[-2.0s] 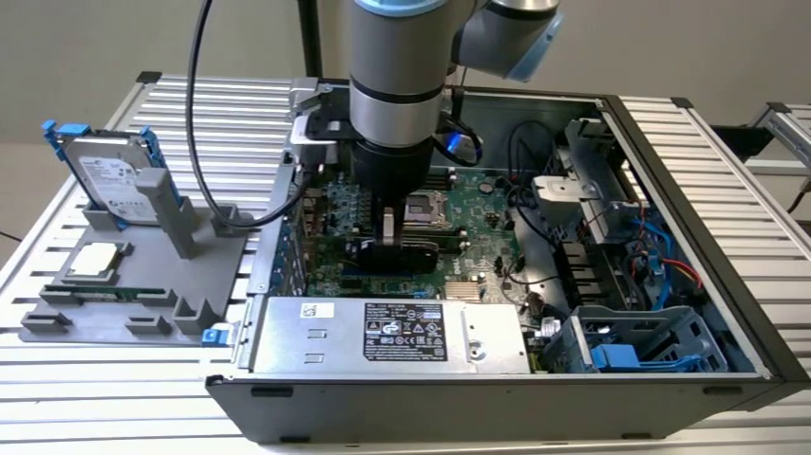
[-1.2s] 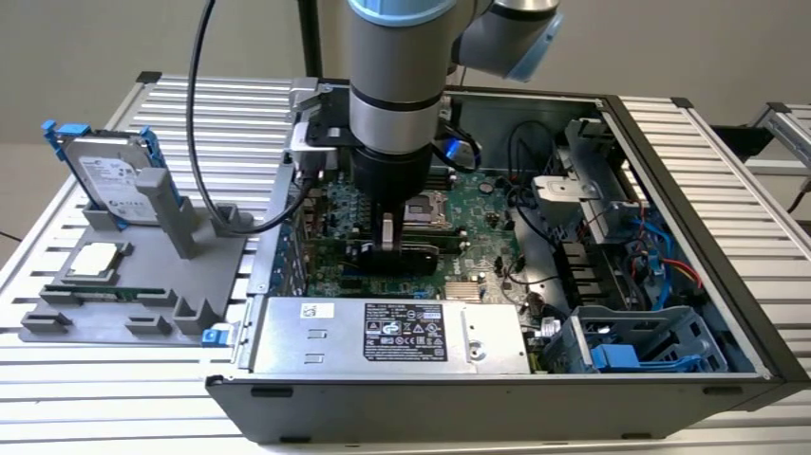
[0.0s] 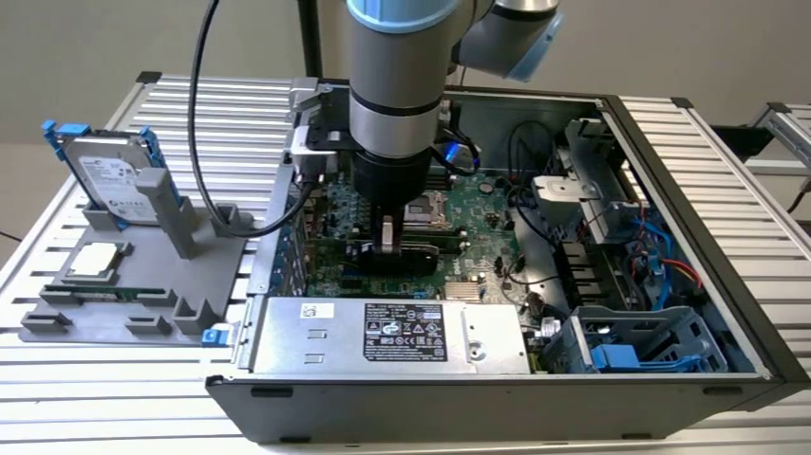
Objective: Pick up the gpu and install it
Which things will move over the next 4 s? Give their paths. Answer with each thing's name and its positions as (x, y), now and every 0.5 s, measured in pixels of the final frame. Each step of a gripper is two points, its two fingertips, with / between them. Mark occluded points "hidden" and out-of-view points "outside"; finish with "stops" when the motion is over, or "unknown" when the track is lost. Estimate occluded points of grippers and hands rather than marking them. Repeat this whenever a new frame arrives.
gripper: (383, 263)/(383, 263) (384, 229)/(384, 286) (383, 229)/(384, 286) (384, 227)/(384, 284) (385, 215)/(385, 273) (385, 204)/(386, 262) (385, 238)/(385, 238) stops

